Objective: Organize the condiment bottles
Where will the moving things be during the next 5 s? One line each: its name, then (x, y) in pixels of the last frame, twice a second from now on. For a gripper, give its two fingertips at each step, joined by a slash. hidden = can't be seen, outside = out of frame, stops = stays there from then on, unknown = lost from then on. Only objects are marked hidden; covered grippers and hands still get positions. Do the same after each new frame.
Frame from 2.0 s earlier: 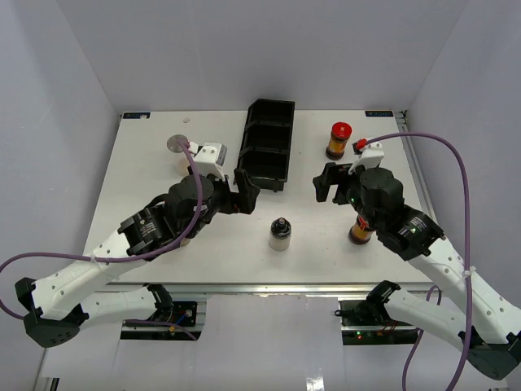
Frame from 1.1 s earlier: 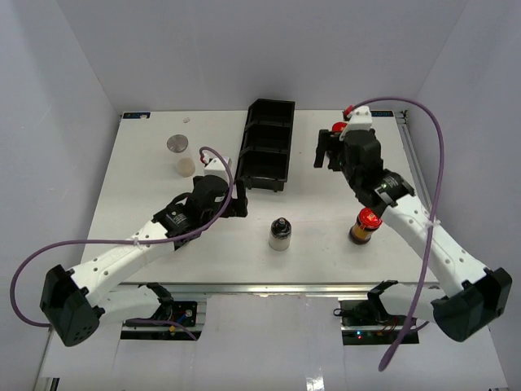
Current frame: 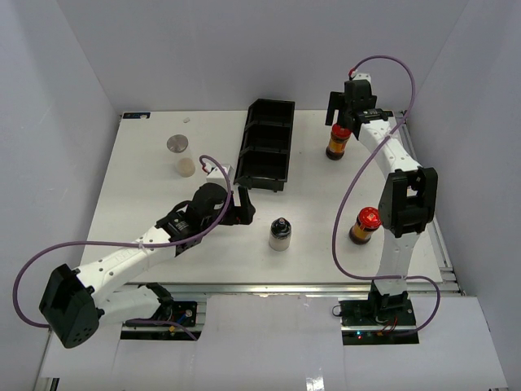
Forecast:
red-lidded sauce jar: (339, 141) (339, 141) (339, 141) (335, 138) (310, 121) (270, 101) (257, 119) (258, 124) (260, 130) stops
robot's left gripper: (229, 207)/(254, 209) (230, 208)/(254, 210) (229, 208)/(254, 209) (229, 208)/(254, 209) (228, 202)/(253, 203) (217, 197)/(243, 198) stops
robot's right gripper: (333, 119)/(359, 122) (330, 123)/(356, 124) (329, 136)/(352, 136) (331, 137)/(350, 137) (309, 124)/(329, 121) (266, 99)/(285, 93) (247, 124)/(264, 114) (251, 125)/(268, 116) (252, 133)/(268, 124) stops

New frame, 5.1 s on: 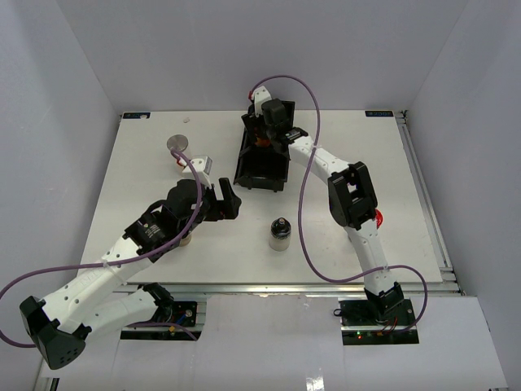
red-lidded sauce jar: (365, 226) (365, 226) (365, 226) (365, 226) (365, 226) (365, 226) (365, 226) (360, 215) (329, 145) (293, 119) (284, 120)
robot's left gripper: (213, 200)/(240, 200) (214, 200)/(240, 201) (223, 200)/(248, 201) (229, 207)/(254, 206) (230, 212)/(255, 211) (229, 212)/(254, 212) (228, 212)/(252, 212) (226, 211)/(251, 211) (224, 202)/(250, 202) (219, 197)/(245, 198) (215, 196)/(242, 197)
robot's right gripper: (252, 130)/(272, 120) (260, 115)/(284, 104) (337, 147)/(368, 148) (362, 197)/(392, 203) (358, 212)/(386, 217) (353, 216)/(383, 220) (353, 220)/(380, 225) (354, 216)/(377, 218) (321, 136)/(343, 134) (284, 120)/(304, 114) (276, 122)/(295, 115)

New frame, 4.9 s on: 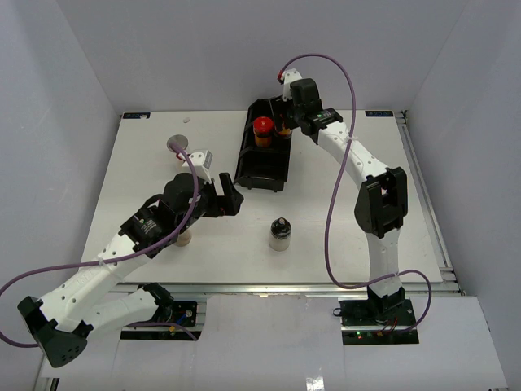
red-lidded sauce jar: (284, 120) (282, 124) (279, 132) (280, 134) (280, 134) (280, 134) (280, 134) (280, 134) (280, 134) (280, 134) hidden
black-capped shaker of white powder: (280, 234) (280, 234) (280, 234) (280, 234) (280, 234) (280, 234) (280, 234) (280, 234) (280, 233) (284, 222) (272, 150)
robot's left gripper: (216, 196)/(242, 197) (214, 196)/(241, 196) (214, 195)/(240, 196) (213, 195)/(240, 196) (211, 194)/(238, 194) (218, 201)/(243, 199) (216, 206)/(240, 204) (215, 207)/(240, 204) (214, 208)/(239, 205) (213, 207)/(238, 205) (206, 196)/(232, 193)
robot's right gripper: (276, 121)/(295, 114) (274, 126)/(292, 119) (272, 135)/(289, 128) (269, 130)/(289, 122) (274, 116)/(298, 107) (278, 197)/(300, 183) (269, 217)/(288, 200) (264, 233)/(283, 215) (271, 234)/(289, 220) (274, 222)/(290, 210) (262, 147)/(281, 139)

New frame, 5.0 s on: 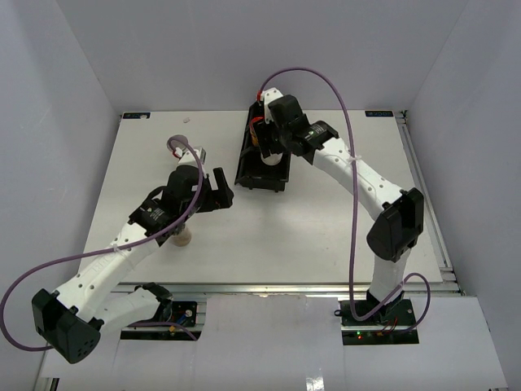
black-capped shaker of white powder: (272, 150) (273, 156) (275, 162) (277, 166) stops
black-capped shaker of tan powder: (180, 231) (180, 231) (180, 231) (180, 231) (180, 231) (180, 231) (180, 231) (183, 223) (202, 182) (231, 151) (250, 150)
robot's left gripper: (206, 196)/(232, 193) (199, 195)/(226, 193) (197, 195)/(224, 192) (188, 200)/(215, 195) (165, 208)/(193, 197) (159, 228)/(185, 216) (162, 234)/(186, 221) (168, 230)/(185, 220) (189, 181)/(208, 174) (220, 147)/(238, 145) (236, 147)/(254, 146)
robot's right gripper: (262, 147)/(281, 139) (267, 152)/(285, 145) (267, 167)/(283, 159) (264, 166)/(286, 157) (271, 154)/(296, 144) (284, 158)/(310, 148) (291, 156)/(318, 146) (291, 157)/(318, 147) (293, 157)/(320, 146) (296, 164)/(322, 154) (296, 170)/(322, 160)

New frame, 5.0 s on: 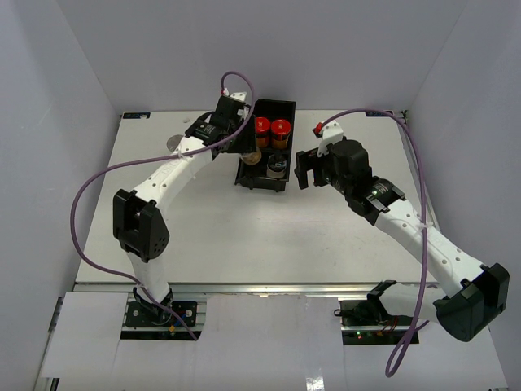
black-capped shaker of tan powder: (250, 150) (252, 159) (253, 164) stops
tall clear jar with silver lid: (182, 156) (182, 156) (182, 156) (182, 156) (182, 156) (182, 156) (182, 156) (181, 156) (184, 152) (202, 133) (234, 104)
robot's left gripper: (236, 147)/(254, 147) (240, 159)/(257, 159) (242, 163)/(259, 163) (241, 158)/(263, 159) (204, 136)/(230, 132) (154, 141)/(179, 131) (165, 154)/(189, 147) (167, 156)/(190, 150) (170, 151)/(190, 146) (187, 101)/(207, 97) (224, 91)/(244, 90)
robot's right gripper: (296, 170)/(322, 160) (296, 172)/(322, 162) (296, 173)/(322, 163) (296, 173)/(322, 163) (297, 173)/(323, 163) (299, 175)/(325, 165) (300, 179)/(326, 168) stops

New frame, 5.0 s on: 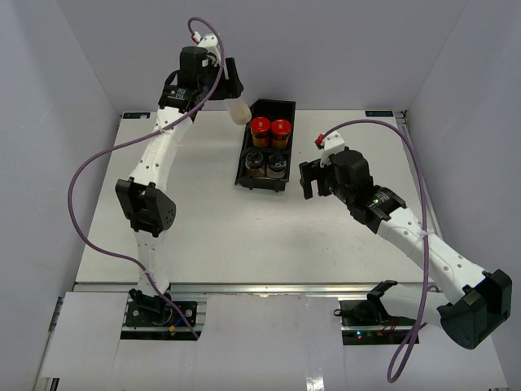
tall clear jar with silver lid: (234, 102) (242, 133) (256, 193) (282, 205) (305, 198) (321, 178) stops
robot's left gripper: (221, 88)/(241, 87) (225, 117)/(246, 117) (243, 179)/(263, 183) (269, 184)/(289, 192) (298, 181)/(317, 192) (315, 165)/(332, 176) (315, 162)/(333, 173) (312, 163)/(333, 176) (285, 129)/(312, 137) (217, 164)/(245, 165) (210, 174)/(237, 173)
robot's right gripper: (301, 180)/(327, 170) (305, 177)/(332, 168) (307, 181)/(335, 172) (310, 181)/(338, 173) (343, 164)/(374, 168) (353, 159)/(383, 164) (355, 159)/(384, 164) (351, 154)/(381, 158) (339, 140)/(368, 141) (317, 162)/(342, 160) (310, 168)/(335, 165)

